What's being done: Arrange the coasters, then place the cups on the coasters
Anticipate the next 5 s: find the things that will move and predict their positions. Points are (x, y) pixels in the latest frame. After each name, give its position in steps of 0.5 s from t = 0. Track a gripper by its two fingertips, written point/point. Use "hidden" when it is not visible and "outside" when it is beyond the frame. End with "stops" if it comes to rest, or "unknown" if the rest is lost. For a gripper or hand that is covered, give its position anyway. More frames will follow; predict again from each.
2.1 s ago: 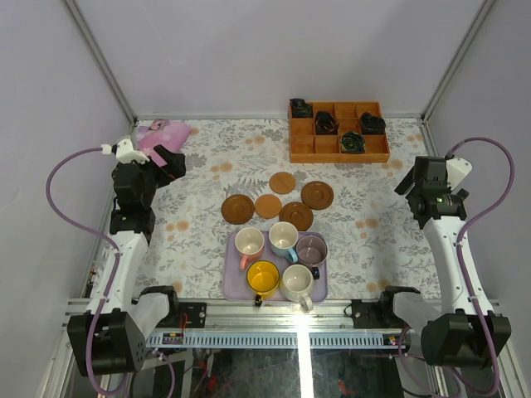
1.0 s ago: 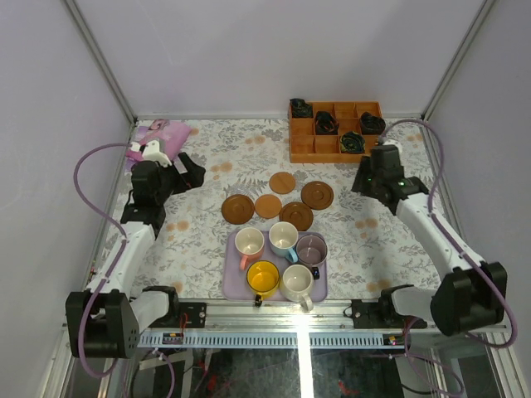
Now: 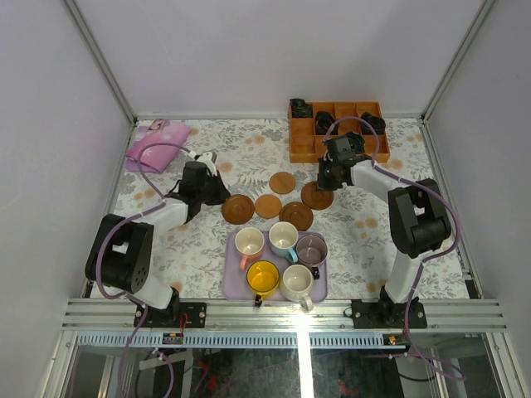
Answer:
dark brown wooden coaster: (237, 209) (238, 208) (238, 204) (237, 187) stops
light wooden coaster: (268, 206) (268, 206) (268, 206) (268, 206) (268, 206) (268, 206) (268, 206) (268, 206) (268, 206) (268, 206) (261, 196)
dark brown wooden coaster: (317, 195) (318, 195) (323, 193) (337, 185) stops
robot's left gripper: (229, 193)/(230, 193) (240, 200)/(240, 200) (238, 198)/(239, 198) (234, 181)/(235, 181) (228, 183)/(229, 183) (227, 175)/(229, 174) (253, 186)/(254, 186) (263, 195)/(263, 195) (265, 207)/(265, 207) (265, 198)/(266, 198) (253, 185)/(254, 185)
robot's right gripper: (317, 189)/(317, 189) (315, 194)/(315, 194) (327, 192)/(327, 192) (343, 182)/(343, 182) (344, 178)/(344, 178) (320, 175)/(320, 175) (299, 185)/(299, 185) (295, 180)/(295, 180) (284, 178)/(284, 178) (283, 186)/(283, 186) (283, 187)/(283, 187)

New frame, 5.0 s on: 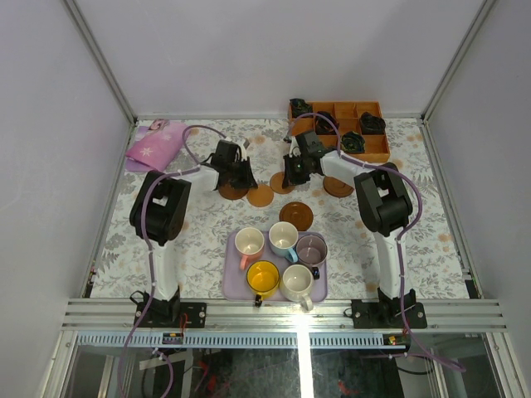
light wooden coaster: (261, 195) (256, 187) stops
dark brown wooden coaster: (296, 216) (296, 216) (296, 216) (296, 216) (296, 216) (296, 216) (297, 213) (303, 202) (312, 188) (314, 184) (314, 184)
robot's left gripper: (253, 185)/(254, 185) (249, 177)/(249, 177) (249, 174)/(249, 174) (249, 175)/(249, 175) (246, 171)/(246, 171) (242, 173)/(243, 173) (241, 176)/(242, 175) (239, 178)/(241, 178) stops
robot's right gripper: (283, 187)/(283, 187) (283, 188)/(283, 188) (279, 191)/(279, 191) (279, 190)/(279, 190) (285, 189)/(285, 189) (300, 204)/(300, 204) (304, 209)/(304, 209) (315, 192)/(315, 192) (323, 180)/(323, 180) (326, 179)/(326, 179) (336, 164)/(336, 164)

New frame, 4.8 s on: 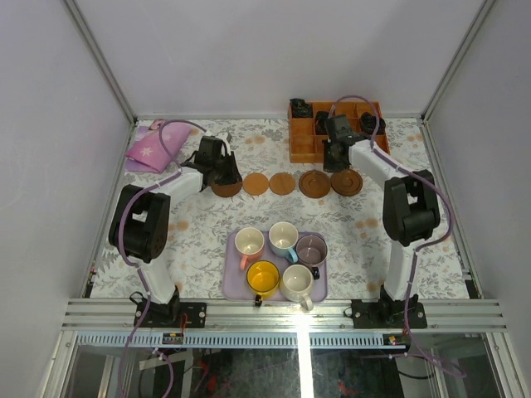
robot's right gripper: (330, 170)/(330, 170) (348, 172)/(348, 172) (347, 182)/(347, 182) (346, 185)/(346, 185) (347, 186)/(347, 186) (339, 168)/(339, 168) (311, 180)/(311, 180) (312, 185)/(312, 185) stops

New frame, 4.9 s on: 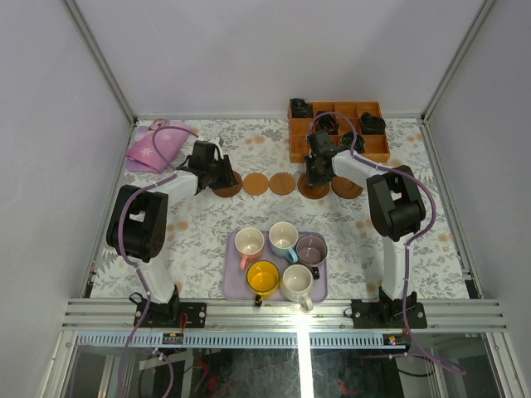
robot's left gripper: (229, 183)/(235, 181) (229, 182)/(235, 181) (227, 180)/(233, 179) (223, 178)/(229, 177) (219, 174)/(225, 172) (214, 162)/(221, 160) (210, 164)/(223, 161) (223, 168)/(237, 166) (222, 172)/(238, 170) (219, 178)/(236, 177) (217, 179)/(235, 177)
robot's right gripper: (311, 186)/(311, 186) (313, 177)/(313, 177) (330, 155)/(330, 155) (359, 142)/(365, 142) (365, 134)/(395, 141) (360, 142)/(390, 148) (340, 203)/(365, 204) (324, 247)/(345, 244) (314, 261)/(335, 256) (312, 267)/(331, 261) (310, 272)/(328, 266)

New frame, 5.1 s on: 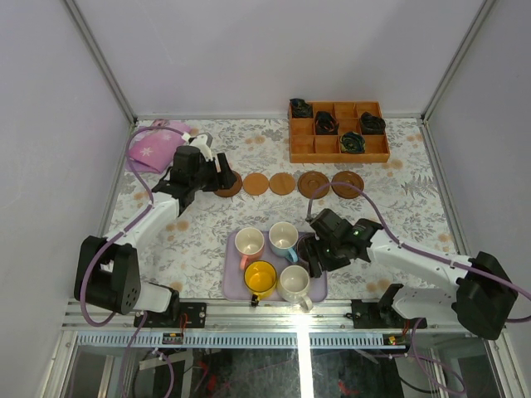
purple mug with black handle: (312, 251) (313, 243) (314, 236) (316, 221) (320, 206) hidden (356, 171) (353, 176) stops
robot's right gripper: (311, 274)/(328, 268) (314, 268)/(326, 265) (317, 261)/(320, 260) (320, 254)/(324, 253) (331, 215)/(335, 214) (356, 188)/(360, 188) (354, 188)/(358, 188) (350, 193)/(354, 193) (351, 195)/(355, 195) (349, 196)/(354, 196) (342, 192)/(362, 193)

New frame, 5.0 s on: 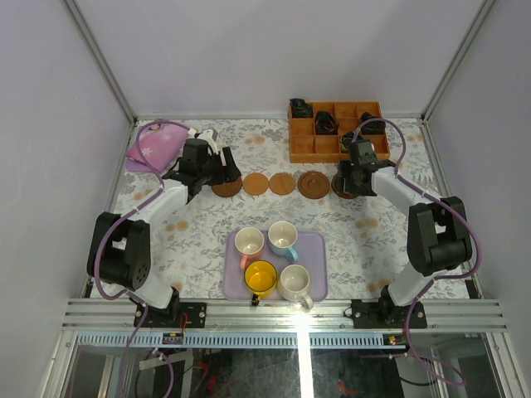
cream mug: (295, 285) (295, 285) (295, 285) (295, 285) (295, 285) (295, 285) (295, 284) hidden hidden (319, 177) (316, 180)
robot's right gripper: (341, 192)/(363, 193) (340, 176)/(369, 179) (309, 214)/(336, 207) (301, 271)/(323, 256) (300, 307)/(321, 289) (303, 306)/(321, 291) (309, 301)/(313, 298) (325, 287)/(329, 284) (328, 216)/(333, 215) (320, 194)/(325, 194) (317, 192)/(322, 192)

